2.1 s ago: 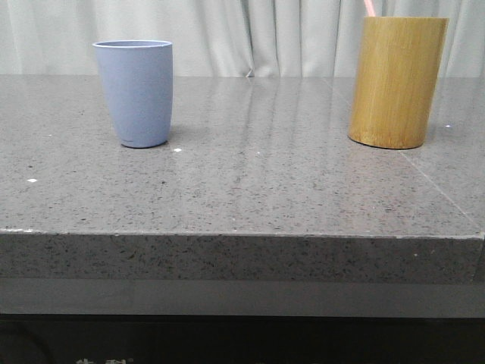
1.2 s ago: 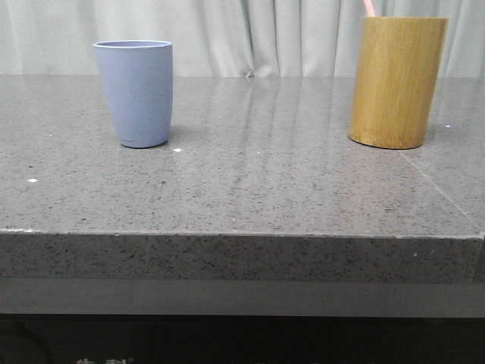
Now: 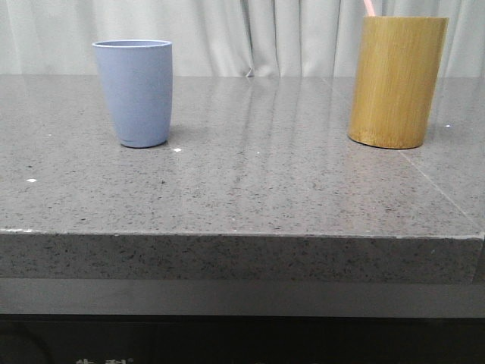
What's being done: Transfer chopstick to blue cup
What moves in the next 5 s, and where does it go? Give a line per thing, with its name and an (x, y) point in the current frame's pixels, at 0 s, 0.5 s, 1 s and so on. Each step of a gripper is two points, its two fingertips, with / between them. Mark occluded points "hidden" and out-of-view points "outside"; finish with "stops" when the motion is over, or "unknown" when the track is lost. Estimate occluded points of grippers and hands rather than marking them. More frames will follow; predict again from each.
blue cup: (136, 93) (136, 93) (136, 93) (136, 93) (136, 93) (135, 93) (184, 72) (273, 57) (297, 87) stops
black gripper: outside outside outside outside outside (80, 73)/(127, 72) (146, 50)/(155, 49) (234, 34)/(243, 32) (264, 67)/(274, 67) outside outside

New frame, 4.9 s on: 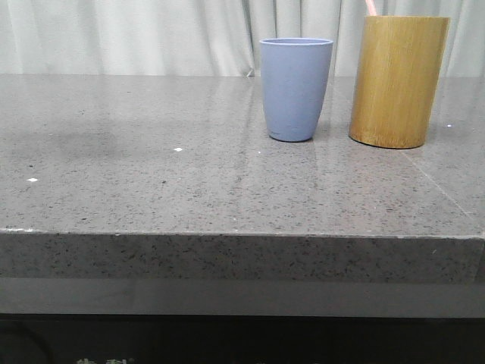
pink chopstick: (377, 30) (377, 30) (377, 30) (377, 27) (378, 24) (378, 20) hidden hidden (276, 28) (263, 32) (262, 32)

